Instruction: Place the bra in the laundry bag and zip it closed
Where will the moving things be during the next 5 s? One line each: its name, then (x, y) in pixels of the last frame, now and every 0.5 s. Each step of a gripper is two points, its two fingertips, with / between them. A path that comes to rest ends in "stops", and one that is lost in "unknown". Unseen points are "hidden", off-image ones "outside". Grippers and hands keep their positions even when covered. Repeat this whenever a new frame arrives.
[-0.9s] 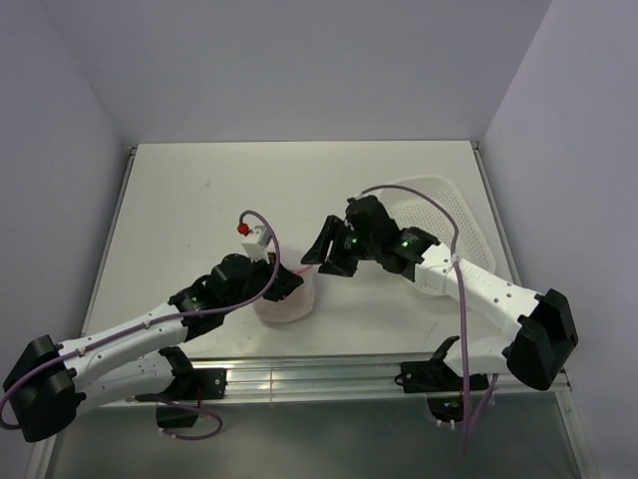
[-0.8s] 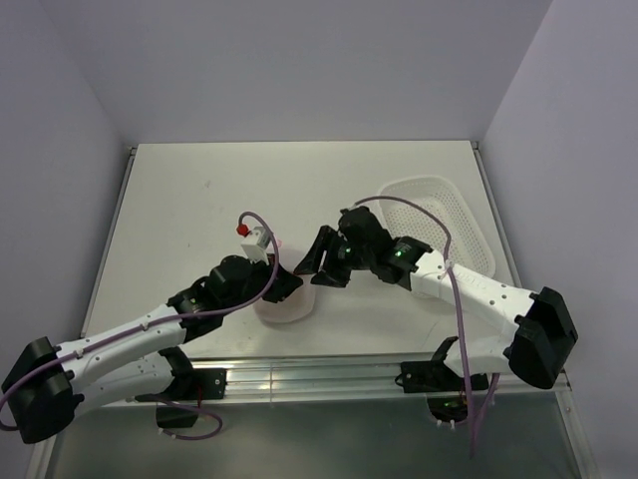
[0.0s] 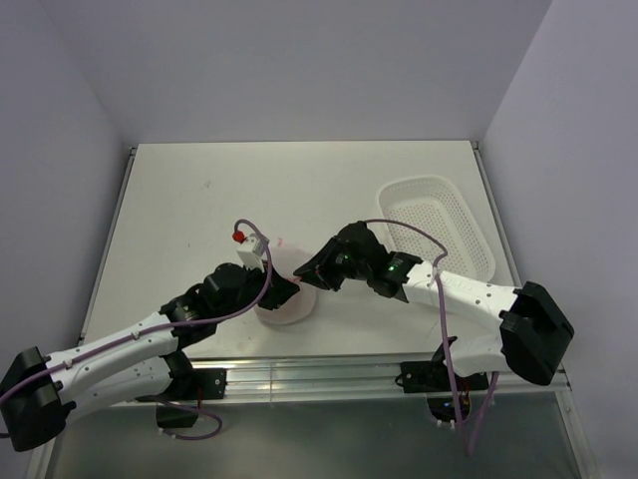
white mesh laundry bag with pink zipper: (285, 285) (297, 270) (277, 254) (280, 270) (284, 273) (285, 273) (286, 273) (287, 270) (295, 256) (286, 260) (283, 264)
robot's left gripper: (298, 287)/(298, 287) (291, 290)/(291, 290) (274, 279)/(274, 279) (283, 283)/(283, 283) (294, 282)/(294, 282) (295, 284)/(295, 284) (296, 284)/(296, 284) (289, 287)/(289, 287) (269, 283)/(269, 283) (275, 281)/(275, 281) (297, 277)/(297, 277)
robot's right gripper: (295, 273)/(298, 276) (311, 255)/(311, 255) (301, 227)/(301, 227) (291, 205)/(305, 210) (301, 250)/(315, 255) (292, 266)/(305, 275) (289, 265)/(297, 271) (302, 259)/(302, 259) (308, 226)/(308, 226) (308, 210)/(321, 217) (308, 264)/(320, 272)

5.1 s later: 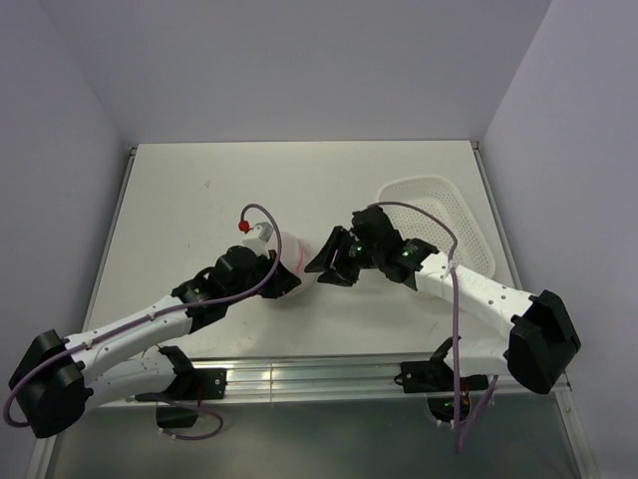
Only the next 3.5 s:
white mesh laundry bag with pink zipper: (283, 264) (284, 265) (285, 264) (285, 260) (285, 257) (279, 228) (263, 220) (266, 231)
robot's left gripper: (299, 280)/(299, 280) (301, 282)/(301, 282) (296, 286)/(296, 286) (277, 278)/(277, 278) (274, 277)/(275, 276) (245, 265)/(271, 260) (242, 261)/(269, 256) (239, 242)/(267, 240)
robot's right gripper: (306, 268)/(318, 277) (298, 262)/(309, 272) (301, 263)/(301, 263) (298, 255)/(298, 255) (297, 252)/(297, 252) (278, 203)/(278, 203) (266, 206)/(289, 222) (306, 188)/(333, 196)

